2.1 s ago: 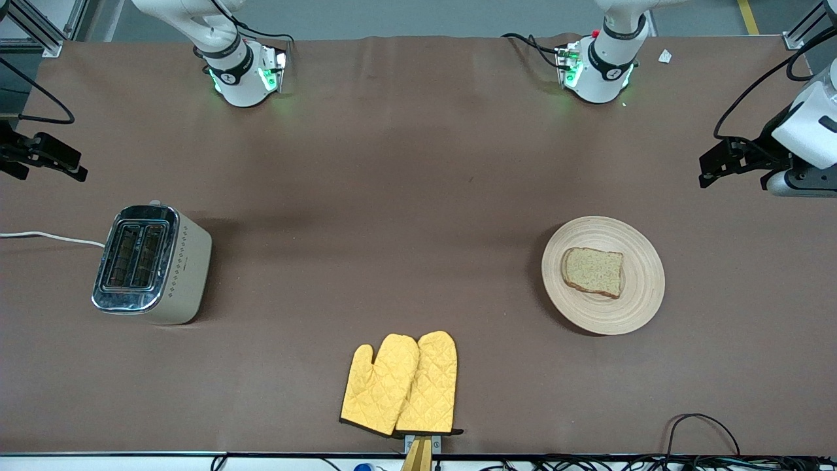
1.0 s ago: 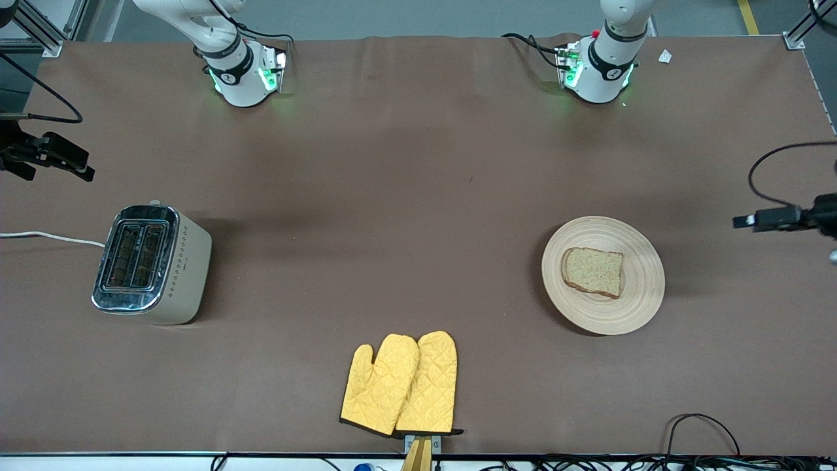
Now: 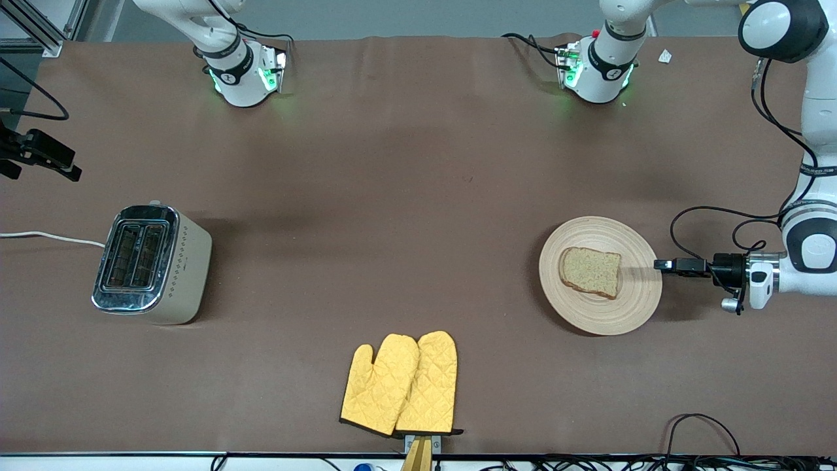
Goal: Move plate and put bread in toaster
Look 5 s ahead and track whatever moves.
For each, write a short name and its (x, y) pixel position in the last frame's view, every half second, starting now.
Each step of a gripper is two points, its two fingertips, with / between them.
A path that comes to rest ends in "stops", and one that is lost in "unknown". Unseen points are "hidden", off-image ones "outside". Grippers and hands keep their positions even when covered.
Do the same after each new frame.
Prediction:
round wooden plate: (600, 275) (600, 275) (599, 275) (563, 278) (433, 273) (341, 255) (328, 249) stops
slice of bread: (590, 272) (590, 272) (589, 272) (553, 274) (426, 270) (336, 252) (324, 246) stops
robot's left gripper: (655, 265)/(661, 269) (649, 268)/(654, 272) (645, 271)/(646, 272) (613, 278)/(614, 279) (484, 275)/(486, 276) (386, 250)/(388, 250) (369, 245)/(375, 246) (431, 283)/(448, 285) (525, 295)/(548, 305) (616, 294)/(656, 309) (693, 249)/(749, 257)
robot's right gripper: (23, 175)/(78, 177) (19, 172)/(75, 173) (27, 173)/(84, 173) (33, 171)/(87, 170) (79, 180)/(130, 177) (163, 239)/(205, 245) (232, 249)/(267, 261) (266, 242)/(299, 253) (280, 233)/(310, 247) (290, 233)/(312, 242) (301, 232)/(320, 239)

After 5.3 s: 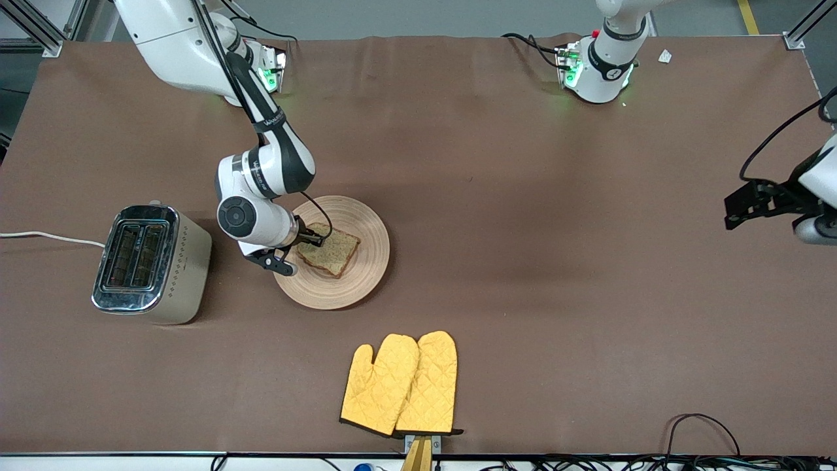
slice of bread: (328, 250) (328, 250) (328, 250) (328, 250) (328, 250) (292, 249) (216, 242) (117, 229) (101, 238) stops
robot's left gripper: (731, 223)/(794, 228) (762, 194)/(825, 193) (751, 178)/(813, 178) (737, 179)/(794, 180) (737, 181)/(794, 182) (737, 184)/(794, 185) (744, 185)/(801, 185) stops
robot's right gripper: (300, 232)/(319, 239) (301, 232)/(318, 239) (303, 234)/(315, 238) (307, 235)/(309, 236) (307, 234)/(308, 235) (273, 230)/(274, 231) (173, 220)/(175, 221) (100, 225)/(102, 225) (89, 234)/(91, 234) stops

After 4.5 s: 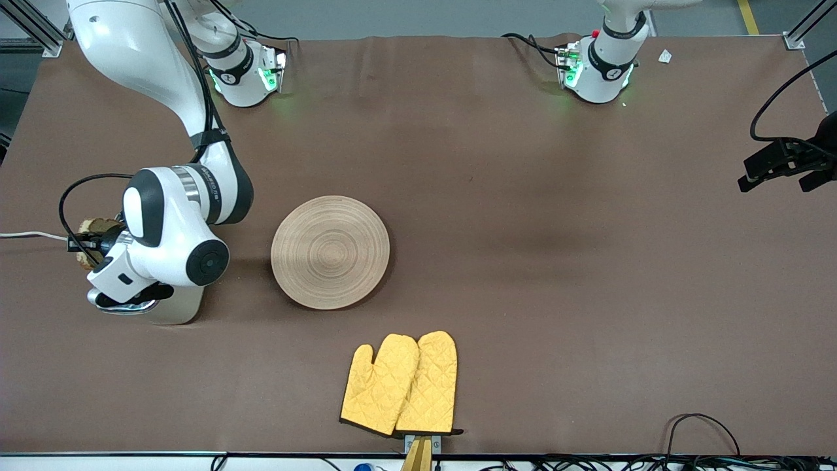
slice of bread: (96, 243) (102, 244) (108, 245) (113, 246) (117, 247) (121, 247) (127, 247) (135, 246) (140, 246) (142, 250) (142, 254)
robot's right gripper: (85, 237)/(87, 237) (89, 238)/(91, 238) (97, 240)/(99, 240) (103, 240)/(105, 240) (107, 241)/(109, 241) (111, 241)/(113, 241) (117, 241)/(118, 241) (124, 238)/(125, 238) (136, 233)/(137, 233) (137, 234)/(139, 234) (117, 250)/(140, 248)

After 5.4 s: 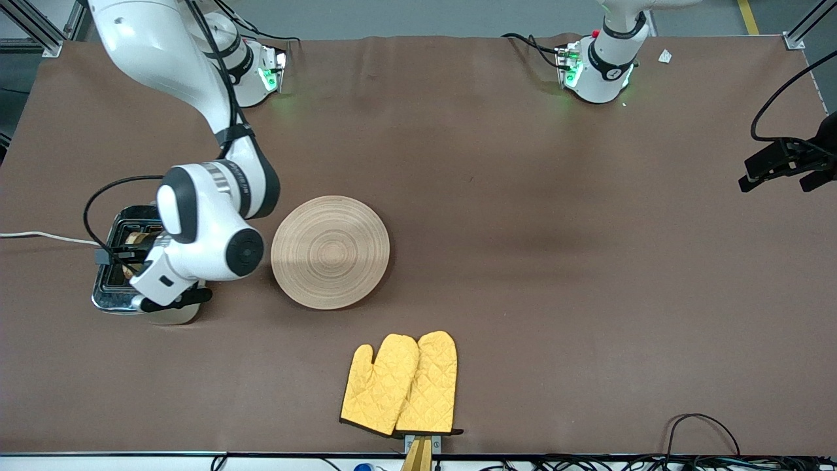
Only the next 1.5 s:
robot's right gripper: (104, 254)/(145, 251) (61, 238)/(122, 244) (19, 190)/(72, 194) (26, 191)/(76, 195)

